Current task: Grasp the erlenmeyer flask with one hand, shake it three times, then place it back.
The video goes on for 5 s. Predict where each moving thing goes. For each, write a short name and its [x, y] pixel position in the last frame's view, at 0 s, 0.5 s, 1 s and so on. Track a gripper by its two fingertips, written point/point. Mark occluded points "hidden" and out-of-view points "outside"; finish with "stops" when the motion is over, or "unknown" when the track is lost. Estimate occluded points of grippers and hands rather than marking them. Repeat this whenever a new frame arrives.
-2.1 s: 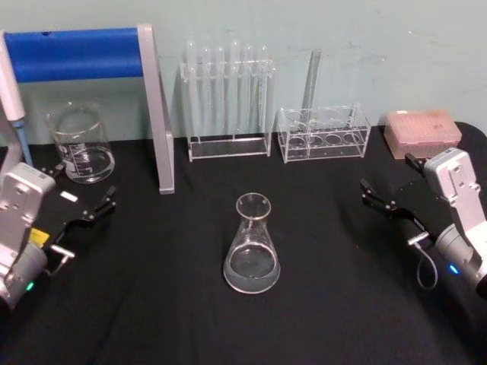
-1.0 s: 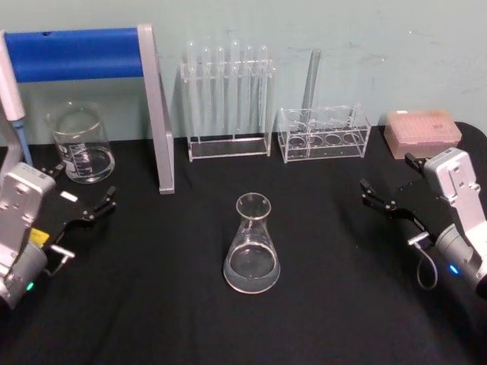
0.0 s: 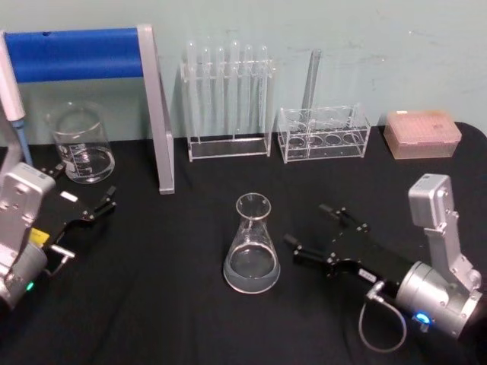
glass erlenmeyer flask: [252, 246] [252, 246] [252, 246] [252, 246] [252, 246] [252, 246] [257, 238] [263, 209] [264, 206] [266, 202] [249, 216]
robot's right gripper: [289, 237]/[323, 208] [261, 247]/[292, 214] [241, 237]/[271, 203] [230, 229]/[261, 194] [229, 229]/[259, 194] [235, 221]/[253, 200] [242, 211]/[256, 196] [249, 179]/[264, 164] [253, 172]/[269, 157] [253, 171]/[269, 156] [247, 176]/[262, 160]

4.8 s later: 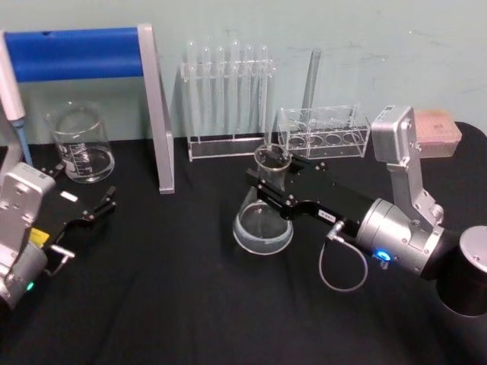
glass erlenmeyer flask: [265, 202] [226, 237] [200, 259] [221, 236] [287, 178] [335, 156] [298, 172] [246, 210] [215, 236] [259, 202] [304, 167]
robot's right gripper: [252, 172]/[268, 157] [218, 194]/[233, 176] [170, 244]/[183, 221] [196, 206]/[210, 187] [275, 145]/[292, 133] [334, 122]/[353, 113] [293, 136]/[311, 125] [217, 182]/[233, 164] [185, 218]/[198, 197] [222, 180]/[237, 163] [291, 132]/[309, 121]

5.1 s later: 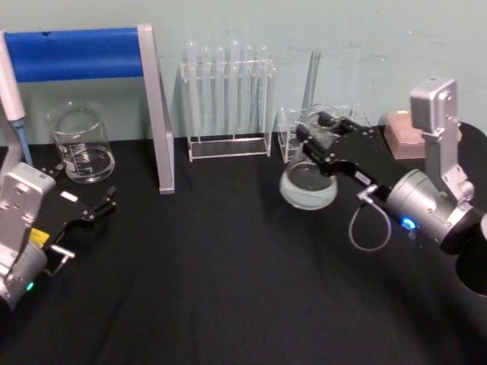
glass erlenmeyer flask: [313, 160] [333, 154] [283, 184] [225, 220] [216, 229] [258, 195] [294, 176] [317, 164] [291, 179] [265, 195] [249, 215]
robot's right gripper: [303, 128]/[321, 117] [334, 119]/[353, 110] [277, 144]/[294, 131] [204, 194]/[219, 176] [191, 205]/[205, 186] [248, 160]/[264, 145] [306, 130]/[324, 119] [309, 130]/[327, 120] [260, 153]/[277, 140] [242, 162]/[259, 148] [235, 184]/[251, 169]

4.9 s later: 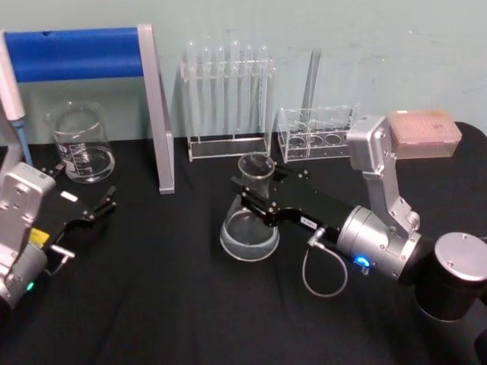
glass erlenmeyer flask: [251, 210] [240, 234] [235, 246] [235, 250] [234, 253] stops
robot's right gripper: [237, 179]/[253, 165] [226, 204]/[240, 189] [220, 218]/[233, 202] [218, 223]/[232, 207] [218, 228]/[232, 212] [217, 229]/[231, 213] [214, 234]/[235, 210] [210, 240]/[240, 205] [221, 255]/[247, 215] [255, 264]/[281, 223] [296, 205]/[332, 177]

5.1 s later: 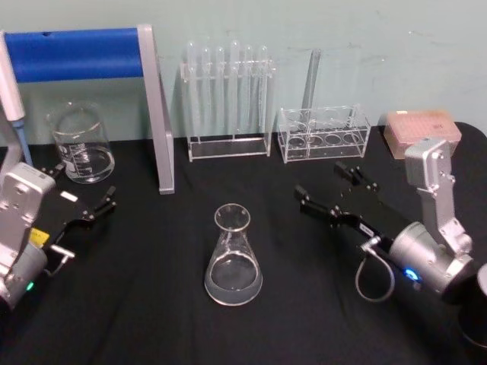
robot's right gripper: [300, 190]/[338, 167] [289, 180]/[330, 158] stops

